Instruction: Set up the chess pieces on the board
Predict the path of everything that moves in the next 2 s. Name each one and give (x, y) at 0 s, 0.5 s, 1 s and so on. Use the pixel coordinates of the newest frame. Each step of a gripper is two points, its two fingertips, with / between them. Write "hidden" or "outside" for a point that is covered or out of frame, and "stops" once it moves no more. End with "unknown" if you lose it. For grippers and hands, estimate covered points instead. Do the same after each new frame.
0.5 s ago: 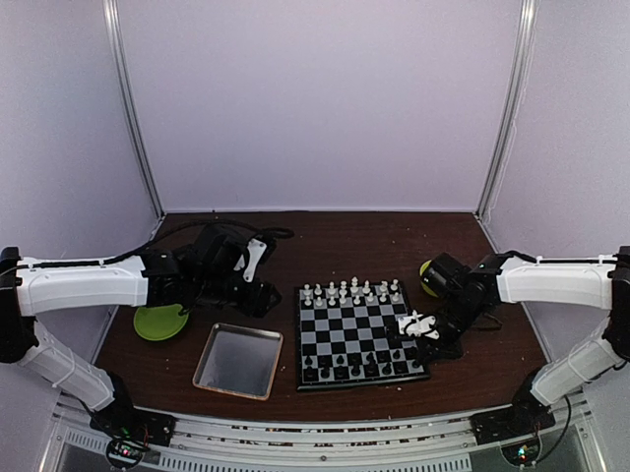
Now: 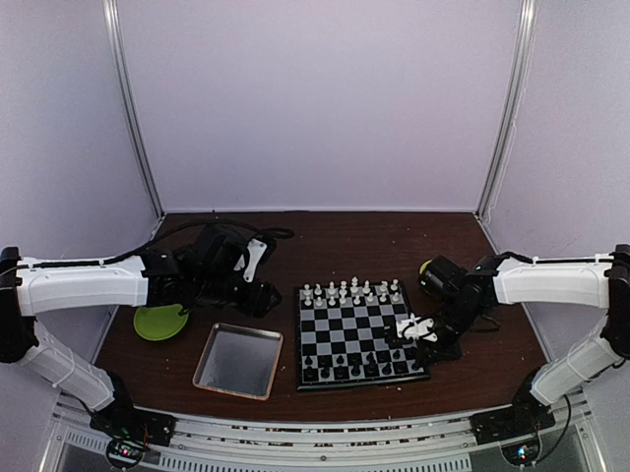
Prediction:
robot's left gripper: (261, 289)/(280, 299) (261, 290)/(280, 299) (263, 290)/(282, 299) (259, 282)/(278, 292) (192, 203)/(233, 222)
robot's right gripper: (419, 365)/(418, 361) (418, 366)/(417, 362) (418, 365)/(418, 361) (421, 347)/(419, 332) (461, 246)/(493, 217)

